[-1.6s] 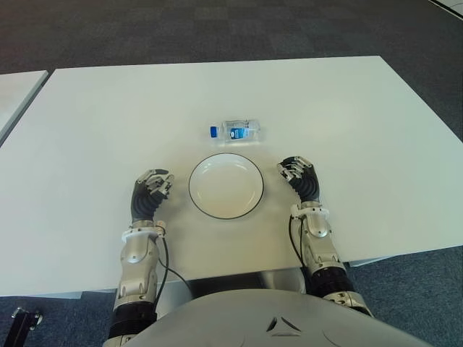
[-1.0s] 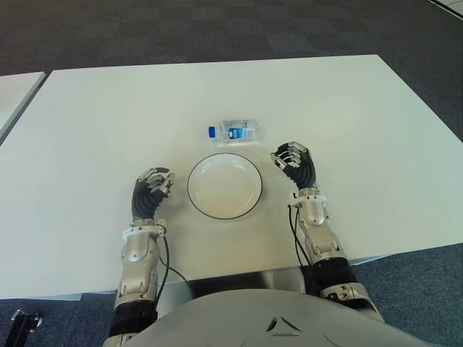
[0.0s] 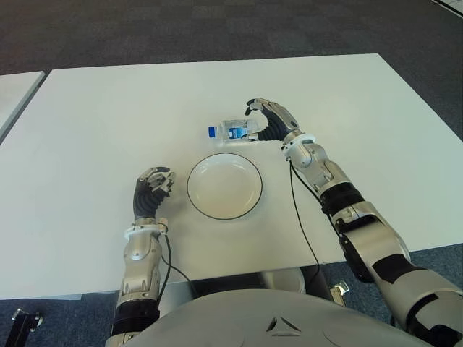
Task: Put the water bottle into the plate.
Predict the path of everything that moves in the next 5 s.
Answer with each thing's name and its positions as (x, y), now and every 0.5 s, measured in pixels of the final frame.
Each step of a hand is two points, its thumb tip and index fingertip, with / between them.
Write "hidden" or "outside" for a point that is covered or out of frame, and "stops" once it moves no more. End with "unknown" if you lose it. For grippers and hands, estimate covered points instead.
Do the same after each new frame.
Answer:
clear water bottle with blue cap: (237, 131) (237, 131) (237, 131) (239, 132) (249, 138) (252, 140) stops
left robot hand: (174, 174)/(169, 170) (172, 176)/(167, 171) (171, 177)/(166, 172) (169, 179)/(164, 174) (166, 181)/(161, 176) (162, 182)/(157, 177) stops
right robot hand: (242, 137)/(247, 113) (238, 141)/(241, 115) (235, 145)/(236, 118) (233, 150)/(232, 121) (240, 157)/(237, 127) (242, 159)/(238, 129) (242, 159)/(239, 129) (243, 159)/(242, 132) stops

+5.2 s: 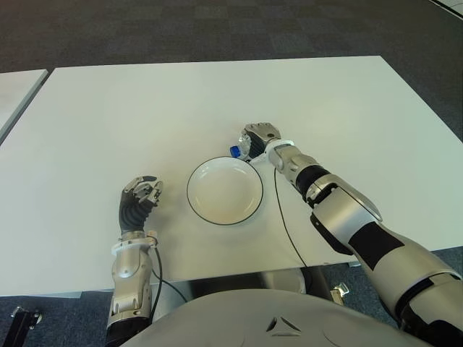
clear water bottle with blue cap: (252, 140) (254, 137) (257, 131) (259, 127) (255, 130) (254, 137) (260, 139) (267, 141) (274, 143) (277, 144) (278, 145)
right robot hand: (246, 161)/(242, 134) (243, 159)/(245, 129) (244, 147)/(249, 118) (242, 135)/(248, 109) (223, 126)/(226, 96) (217, 156)/(212, 127) (217, 166)/(210, 137) (219, 170)/(211, 143) (224, 164)/(217, 137) (236, 146)/(226, 109) (247, 130)/(244, 89)

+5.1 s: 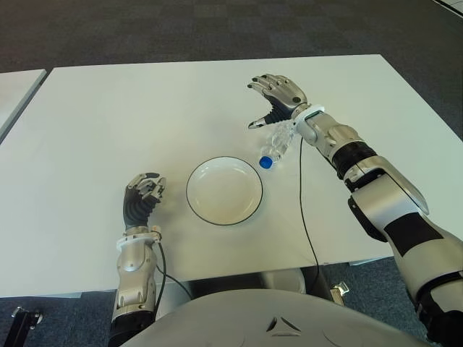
left robot hand: (163, 179)/(158, 175) (164, 179)/(159, 175) (165, 179)/(159, 175) (165, 179)/(160, 175) (166, 179)/(161, 175) (166, 180)/(161, 176) (166, 179)/(160, 175) (161, 183)/(156, 179) (157, 185)/(151, 181) (155, 186)/(150, 182) (153, 187)/(148, 183)
right robot hand: (249, 127)/(248, 86) (262, 130)/(264, 94) (273, 138)/(273, 106) (281, 157)/(272, 123) (290, 170)/(272, 134) (295, 170)/(273, 136) (279, 167)/(258, 134) (278, 164)/(260, 132) stops

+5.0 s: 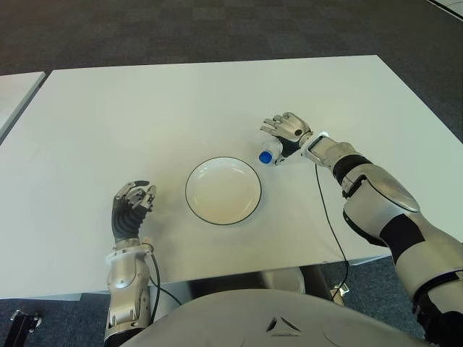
clear water bottle with blue cap: (276, 145) (269, 142) (263, 140) (263, 139) (264, 140) (263, 138) stops
left robot hand: (153, 187)/(148, 183) (153, 187)/(148, 183) (153, 186)/(148, 182) (153, 185)/(148, 181) (155, 185)/(150, 181) (155, 184)/(150, 181) (156, 184)/(150, 181) (154, 186)/(149, 182) (150, 187)/(145, 183) (146, 187)/(140, 183) (145, 186)/(139, 182)
right robot hand: (276, 163)/(260, 129) (268, 154)/(266, 127) (260, 145)/(271, 125) (262, 142)/(273, 128) (263, 144)/(275, 129) (263, 147)/(272, 127) (265, 151)/(264, 123) (267, 152)/(256, 122) (268, 152)/(254, 123) (269, 151)/(262, 125) (262, 152)/(269, 130)

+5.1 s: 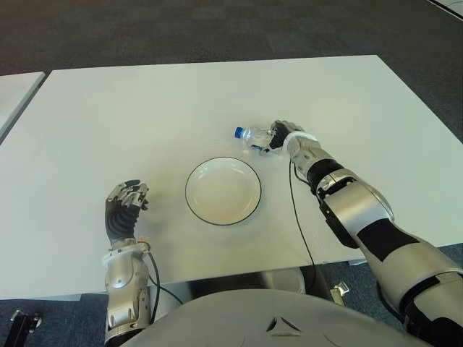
clear water bottle with blue cap: (260, 139) (261, 138) (261, 138) (260, 137) (258, 136) (250, 137) (248, 125) (241, 116) (231, 116) (218, 143) (216, 170)
right robot hand: (260, 153)/(271, 131) (259, 149)/(272, 132) (260, 151)/(272, 131) (258, 150)/(271, 131) (255, 147)/(269, 129) (242, 145)/(261, 127) (243, 135)/(259, 118) (239, 129)/(254, 109) (232, 130)/(245, 106) (224, 158)/(226, 129) (224, 184)/(219, 153)

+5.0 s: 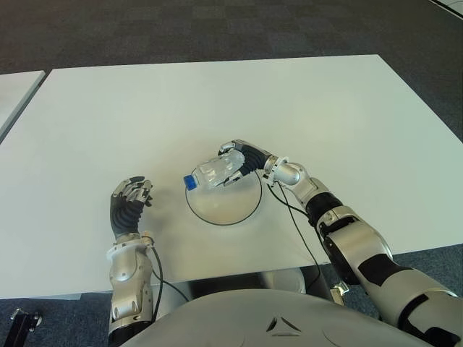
clear water bottle with blue cap: (216, 170) (213, 186) (214, 187) (215, 187) stops
right robot hand: (224, 184)/(219, 153) (225, 197)/(216, 166) (229, 197)/(214, 168) (227, 199)/(208, 169) (225, 199)/(206, 170) (227, 198)/(208, 171) (224, 189)/(205, 159) (222, 168)/(208, 134) (226, 145)/(222, 110) (242, 136)/(247, 98) (250, 140)/(263, 95)

